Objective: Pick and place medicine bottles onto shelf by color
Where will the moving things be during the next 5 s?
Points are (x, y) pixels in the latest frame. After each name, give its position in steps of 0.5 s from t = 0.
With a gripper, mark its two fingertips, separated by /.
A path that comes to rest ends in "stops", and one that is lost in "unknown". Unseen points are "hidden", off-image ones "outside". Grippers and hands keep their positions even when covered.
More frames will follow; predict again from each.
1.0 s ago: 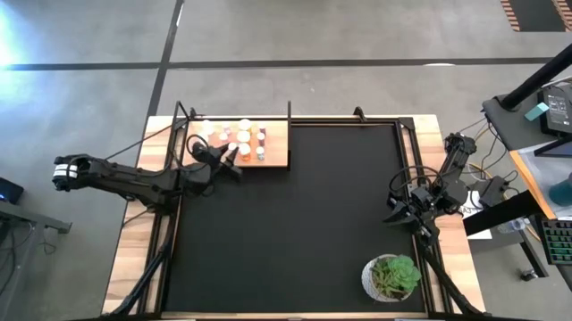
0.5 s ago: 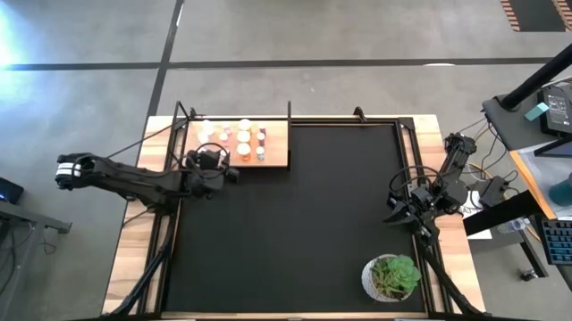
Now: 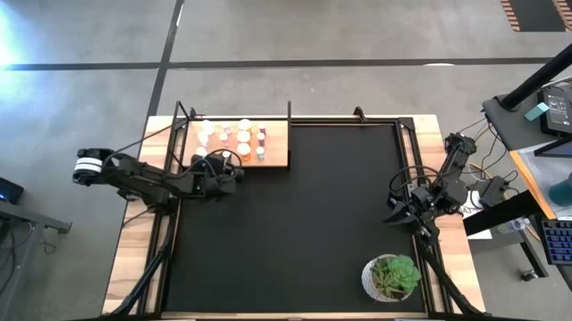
left gripper: (223, 152)/(231, 155) (221, 152)/(231, 154) (220, 152)/(230, 153) (219, 150)/(231, 152) (220, 147)/(232, 150) (218, 144)/(229, 148) (216, 140)/(225, 147) (215, 141)/(223, 149) (218, 148)/(223, 156) (220, 155)/(223, 164) (223, 159)/(225, 166)

